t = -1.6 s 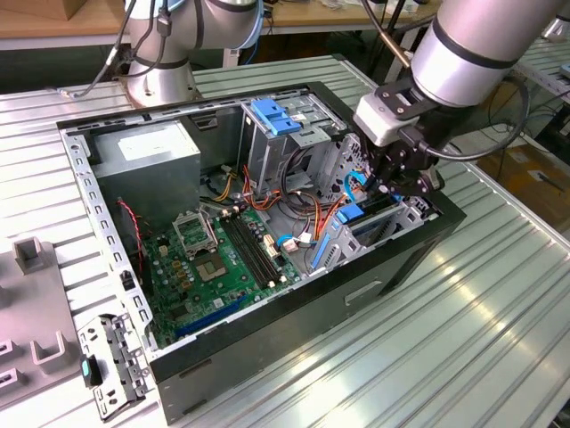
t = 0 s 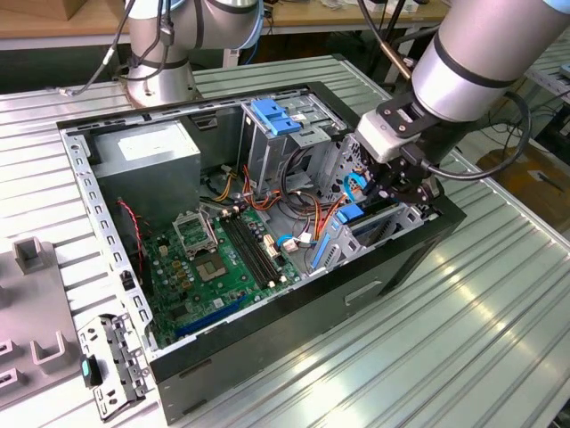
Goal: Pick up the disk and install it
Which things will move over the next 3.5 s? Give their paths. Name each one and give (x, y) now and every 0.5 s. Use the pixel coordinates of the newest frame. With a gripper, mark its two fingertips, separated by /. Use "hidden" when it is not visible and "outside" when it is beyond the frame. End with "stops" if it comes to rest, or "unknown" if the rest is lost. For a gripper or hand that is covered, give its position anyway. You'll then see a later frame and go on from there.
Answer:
gripper: (372, 190)/(375, 194) (372, 191)/(375, 195) (372, 191)/(375, 195) (372, 192)/(375, 196) (370, 195)/(373, 199) (371, 192)/(376, 198) (376, 179)/(383, 187) (380, 182)/(380, 183)

